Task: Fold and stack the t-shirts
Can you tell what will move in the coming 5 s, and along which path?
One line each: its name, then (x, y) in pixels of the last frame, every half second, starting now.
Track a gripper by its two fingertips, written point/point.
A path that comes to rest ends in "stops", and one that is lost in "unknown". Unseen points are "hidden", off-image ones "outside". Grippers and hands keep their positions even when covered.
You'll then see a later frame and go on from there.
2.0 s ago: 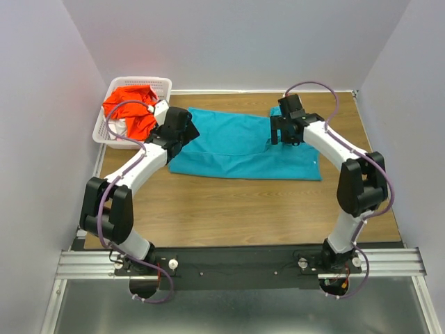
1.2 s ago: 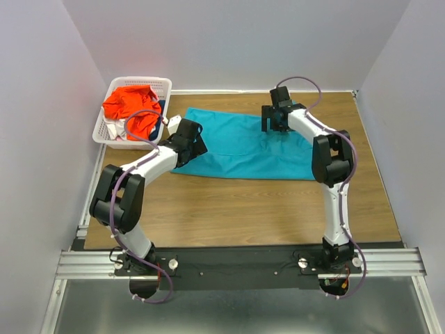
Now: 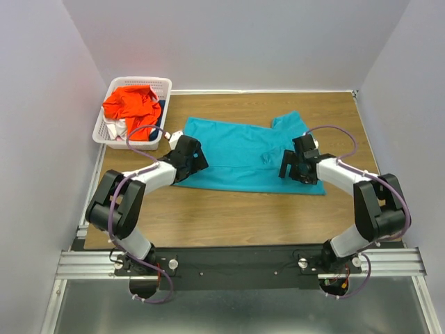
teal t-shirt: (250, 157) (253, 172) stops
robot's left gripper: (184, 173)/(204, 164) (188, 189)/(208, 179) (179, 167)/(200, 155) (173, 133)/(191, 123) (178, 136)/(191, 131) (181, 137)/(188, 134) (185, 137)/(185, 137) (187, 137)/(187, 137) (187, 139)/(187, 139) (187, 139)/(187, 139) (184, 142)/(184, 142)
robot's right gripper: (282, 176)/(304, 181) (286, 190)/(307, 197) (285, 163)/(306, 170) (285, 165)/(307, 170) (286, 166)/(308, 171) (286, 166)/(308, 172) (287, 166)/(309, 172) (282, 123)/(303, 131) (284, 118)/(303, 123) (294, 125)/(300, 126) (304, 127)/(304, 127)

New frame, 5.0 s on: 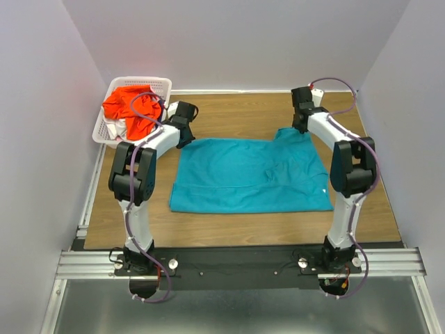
teal t-shirt: (252, 175) (252, 181) (252, 184) (252, 186) (252, 186) (252, 186) (249, 178) (251, 166) (255, 168) (255, 173) (255, 173)
robot's left gripper: (184, 142)/(184, 142) (181, 151)/(181, 151) (180, 159)/(180, 159) (179, 161)/(179, 161) (165, 167)/(182, 157) (183, 160)/(203, 152) (189, 174)/(209, 168) (210, 196)/(230, 189) (245, 215)/(266, 212) (239, 215)/(263, 212) (213, 232)/(233, 230)
robot's right gripper: (304, 127)/(304, 127) (315, 142)/(315, 142) (316, 158)/(316, 158) (311, 177)/(312, 177) (291, 185)/(312, 195) (286, 180)/(306, 190) (282, 158)/(302, 167) (262, 122)/(279, 125) (239, 118)/(254, 118) (242, 109)/(260, 110) (277, 162)/(297, 170)

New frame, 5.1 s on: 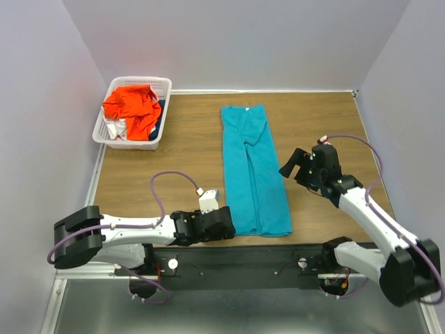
teal t-shirt: (255, 173) (255, 173) (255, 172) (252, 169) (250, 170) (250, 170) (250, 167) (249, 154) (246, 143) (245, 140) (244, 139)
robot's left gripper: (216, 232)/(235, 230) (227, 229)/(234, 228) (233, 230)/(233, 230) (224, 222)/(224, 222) (220, 223)/(220, 223) (222, 223)/(222, 223) (222, 222)/(222, 222) (229, 180)/(229, 180) (223, 147)/(223, 147) (223, 134)/(223, 134) (222, 134)/(222, 134)
robot's right gripper: (280, 171)/(299, 180) (282, 182)/(301, 192) (285, 189)/(304, 199) (264, 213)/(285, 216) (270, 228)/(287, 231) (274, 233)/(279, 234) (275, 225)/(275, 225) (273, 190)/(273, 190) (271, 159)/(271, 159) (268, 147)/(268, 147) (267, 147)/(267, 147)

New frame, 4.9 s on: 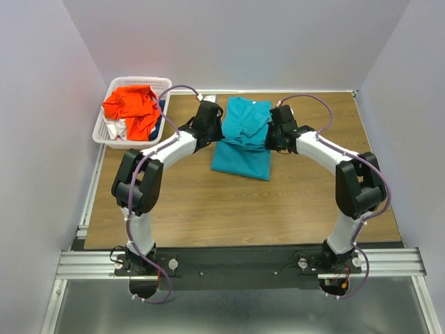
robot's left gripper: (221, 134)/(221, 134) (219, 135)/(227, 134) (201, 141)/(223, 137) (188, 166)/(209, 160) (188, 167)/(209, 161) (191, 170)/(211, 164) (205, 165)/(217, 162) (212, 166)/(214, 166) (214, 166)/(214, 166) (214, 166)/(214, 166) (210, 170)/(210, 170)
robot's right gripper: (267, 146)/(267, 146) (266, 147)/(267, 147) (254, 140)/(274, 144) (235, 150)/(254, 151) (232, 125)/(252, 125) (246, 143)/(267, 144) (260, 171)/(281, 175) (260, 171)/(281, 175) (260, 177)/(280, 179) (265, 176)/(269, 177) (265, 180)/(265, 180)

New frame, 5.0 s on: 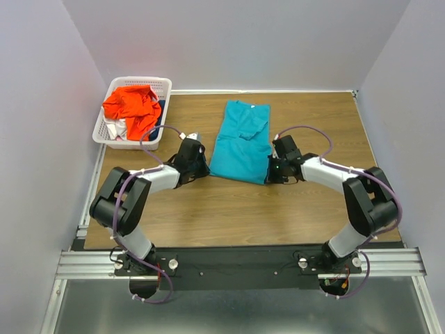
teal t-shirt: (242, 143) (234, 161) (224, 170) (224, 166) (226, 157) (231, 147) (233, 145) (235, 144) (236, 146) (236, 150) (236, 157)
robot's left gripper: (210, 171)/(210, 171) (194, 172)/(194, 172) (184, 158)/(184, 158) (189, 139)/(189, 139) (201, 122)/(201, 122) (212, 114)/(212, 114) (207, 111)/(225, 107) (210, 125)/(227, 120) (216, 139)/(232, 135) (214, 161)/(232, 159) (212, 151)/(231, 147)
robot's right gripper: (265, 182)/(265, 182) (256, 194)/(256, 194) (250, 190)/(250, 190) (254, 173)/(254, 173) (261, 157)/(261, 157) (262, 146)/(262, 146) (266, 129)/(275, 136) (236, 137)/(251, 142) (243, 134)/(258, 141) (250, 138)/(267, 141) (252, 153)/(270, 155)

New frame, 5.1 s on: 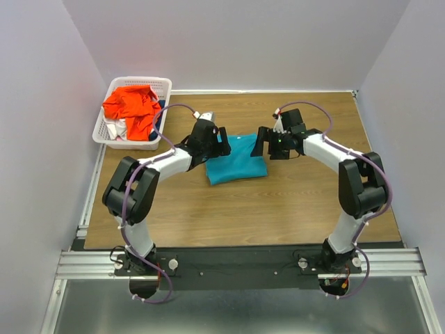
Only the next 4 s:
teal t-shirt: (236, 159) (234, 158) (235, 157) (258, 138) (295, 121) (314, 114) (322, 113) stops
robot's left gripper: (211, 151)/(230, 148) (206, 150)/(224, 146) (192, 136)/(213, 130) (169, 155)/(190, 145) (160, 159)/(182, 148) (157, 160)/(179, 148) (158, 158)/(179, 146) (158, 157)/(179, 144) (167, 158)/(188, 147)
robot's right gripper: (252, 155)/(270, 158) (252, 156)/(268, 161) (256, 159)/(257, 159) (279, 136)/(279, 136) (320, 117)/(320, 117) (335, 109)/(335, 109) (336, 107)/(353, 107) (330, 97)/(353, 100) (301, 144)/(322, 151)

